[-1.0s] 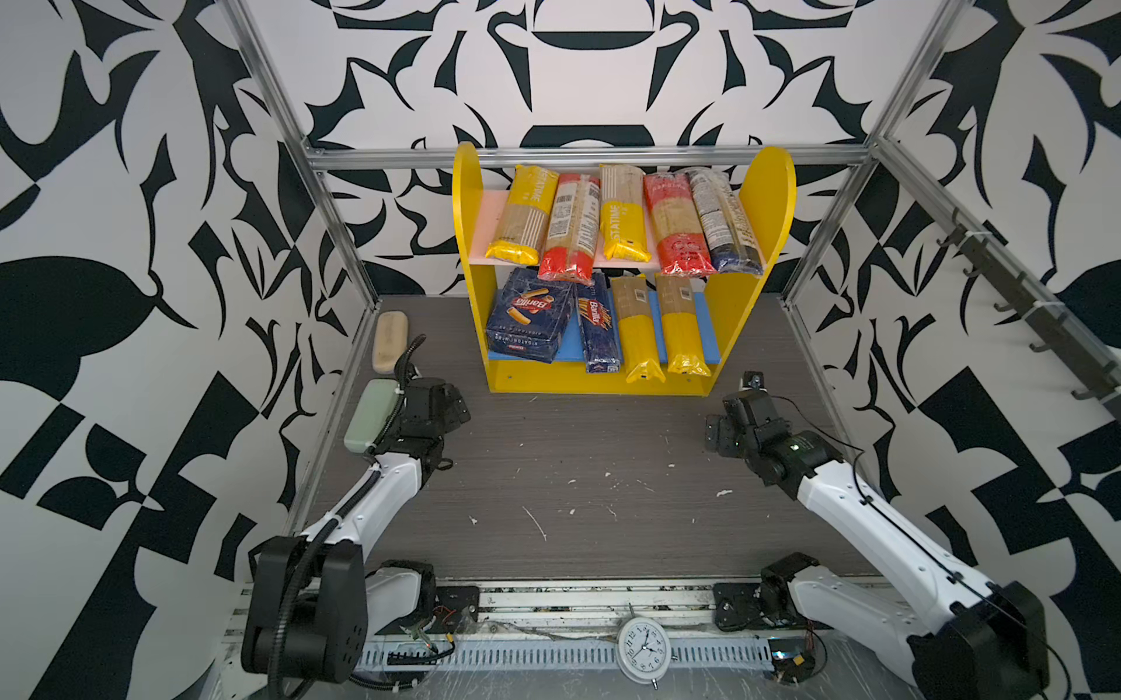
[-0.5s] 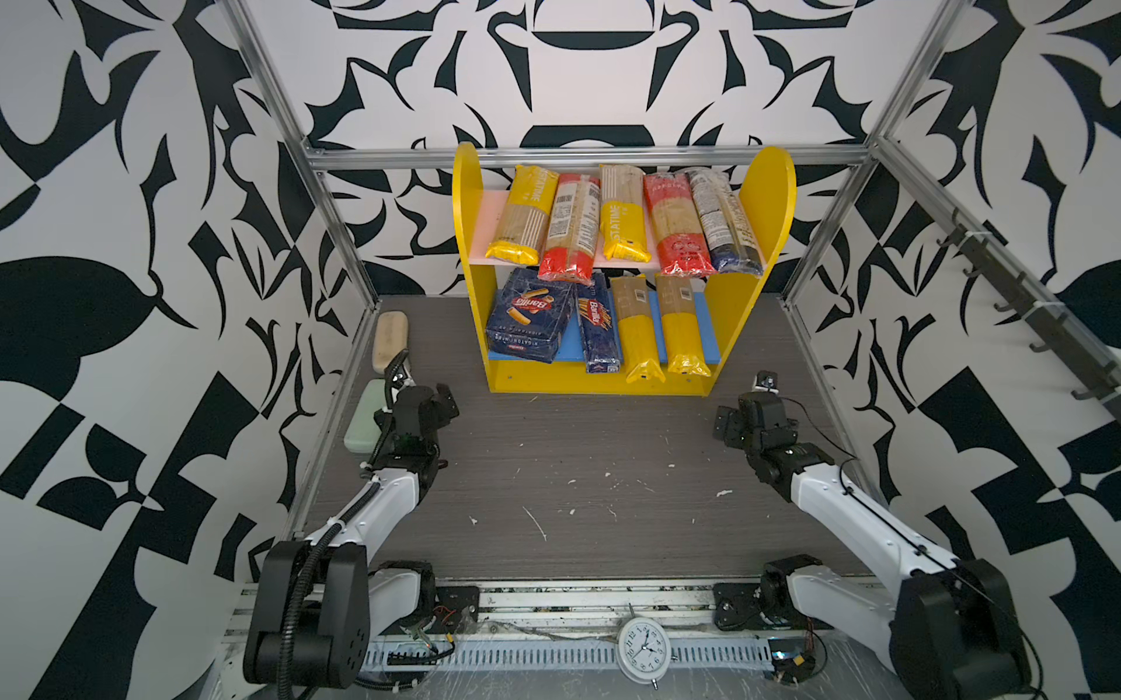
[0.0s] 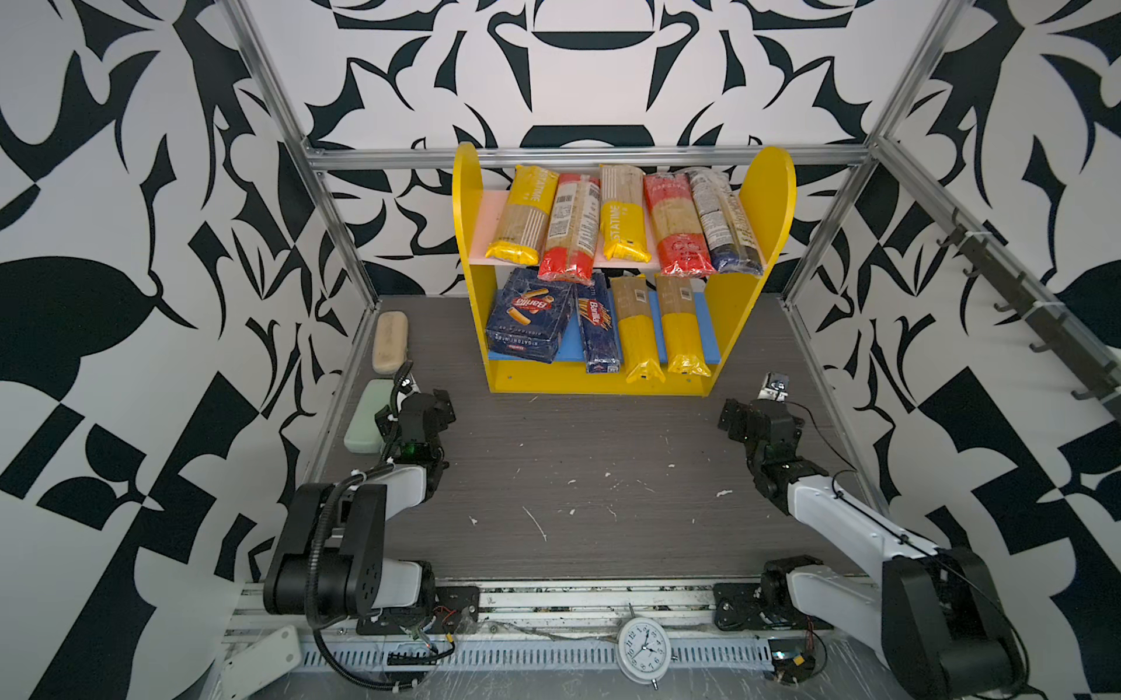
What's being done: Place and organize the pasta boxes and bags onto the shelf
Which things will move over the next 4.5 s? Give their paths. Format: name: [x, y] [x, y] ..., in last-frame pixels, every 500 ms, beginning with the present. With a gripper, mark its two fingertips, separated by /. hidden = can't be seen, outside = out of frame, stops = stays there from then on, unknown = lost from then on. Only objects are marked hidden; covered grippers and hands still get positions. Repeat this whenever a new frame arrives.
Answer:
robot's right gripper: [734, 402]/[782, 415] [729, 405]/[776, 417] [710, 412]/[754, 414] [702, 404]/[746, 403] [702, 404]/[746, 403] [702, 404]/[746, 403] [702, 404]/[746, 403] [702, 404]/[746, 403] [707, 392]/[752, 391] [700, 407]/[744, 405]

